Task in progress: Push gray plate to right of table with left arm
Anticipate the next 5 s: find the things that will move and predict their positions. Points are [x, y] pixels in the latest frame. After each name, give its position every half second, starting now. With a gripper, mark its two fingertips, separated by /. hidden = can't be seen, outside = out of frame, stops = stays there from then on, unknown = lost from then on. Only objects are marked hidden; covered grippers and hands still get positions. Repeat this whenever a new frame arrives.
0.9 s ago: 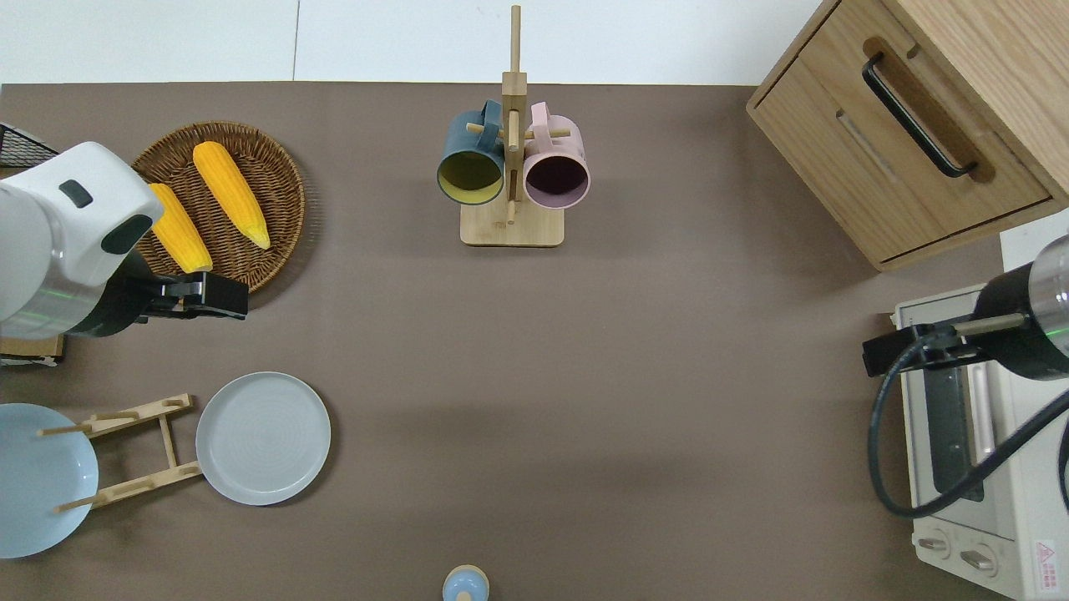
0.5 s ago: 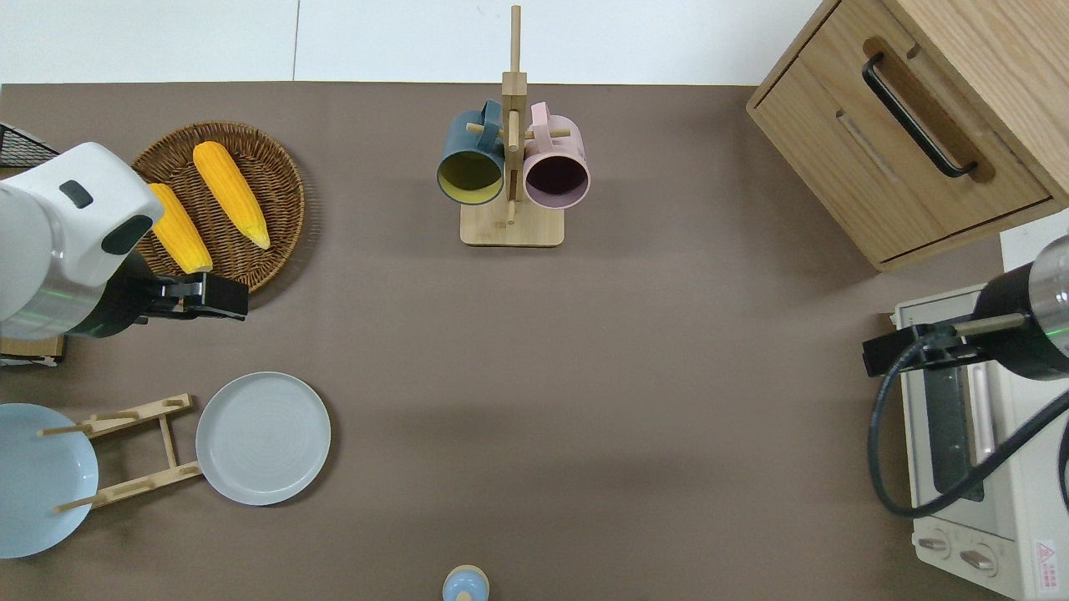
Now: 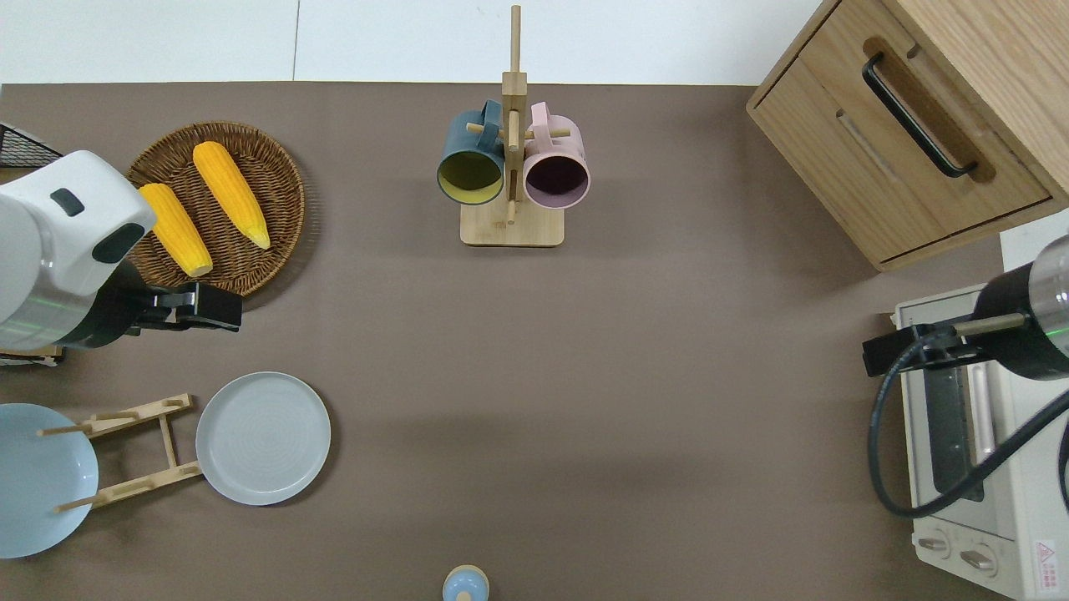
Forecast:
gray plate: [262, 437] [262, 437] [262, 437] [262, 437] [262, 437] [262, 437] [262, 437] [262, 437] [262, 437] [264, 436] [289, 430]
left gripper: [241, 300]/[239, 326] [242, 343]/[240, 366] [231, 366]/[228, 386] [219, 389]/[216, 405] [223, 407]/[221, 423] [226, 426]/[226, 441] [233, 436]/[233, 450] [242, 435]/[242, 448] [236, 432]/[236, 446] [231, 429]/[231, 445] [252, 423]/[252, 440]

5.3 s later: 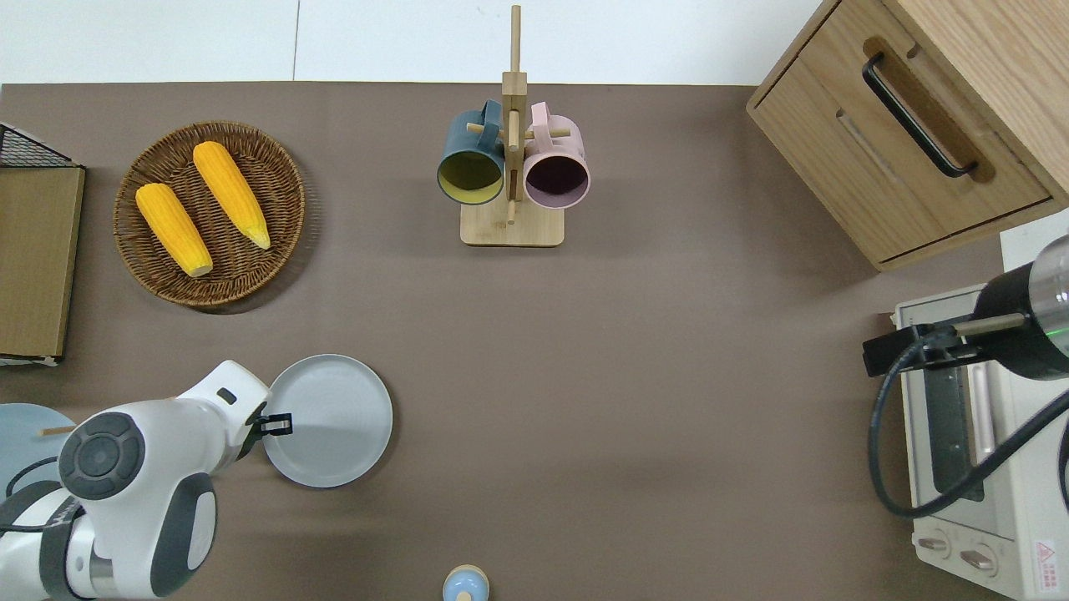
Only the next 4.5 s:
gray plate: [327, 421] [414, 419] [500, 418] [568, 412] [611, 405] [624, 405] stops
left gripper: [291, 416]/[291, 432] [383, 419]/[386, 434] [476, 423]/[481, 437] [550, 420]/[556, 433] [598, 414]/[604, 426] [609, 408]/[616, 421] [574, 395]/[579, 411] [467, 374]/[469, 394] [358, 351]/[359, 374] [271, 332]/[271, 357]

